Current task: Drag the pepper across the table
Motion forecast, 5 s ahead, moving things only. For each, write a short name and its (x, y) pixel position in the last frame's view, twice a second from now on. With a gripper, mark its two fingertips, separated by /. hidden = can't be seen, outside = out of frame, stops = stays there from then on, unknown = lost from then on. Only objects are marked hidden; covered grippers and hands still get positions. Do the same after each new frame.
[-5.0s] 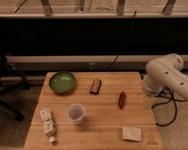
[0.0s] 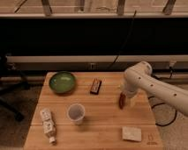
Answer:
robot's right gripper: (130, 107)/(116, 91) (130, 107)/(116, 92) (129, 107)/(116, 92) (129, 107)/(116, 92) (128, 107)/(116, 92) (128, 107)/(116, 92) (128, 107)/(115, 92) (129, 108)/(115, 95) (129, 109)/(115, 96) (127, 109)/(115, 100) (123, 105)/(120, 103)

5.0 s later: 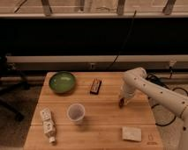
dark red pepper: (122, 99) (123, 99) (123, 100) (123, 100) (124, 100) (124, 100) (124, 100) (125, 100) stops

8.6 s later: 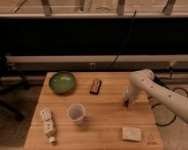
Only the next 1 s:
dark red pepper: (127, 99) (126, 100) (126, 104)
robot's right gripper: (125, 105)/(124, 105) (125, 106)/(123, 105) (124, 109)/(123, 109)

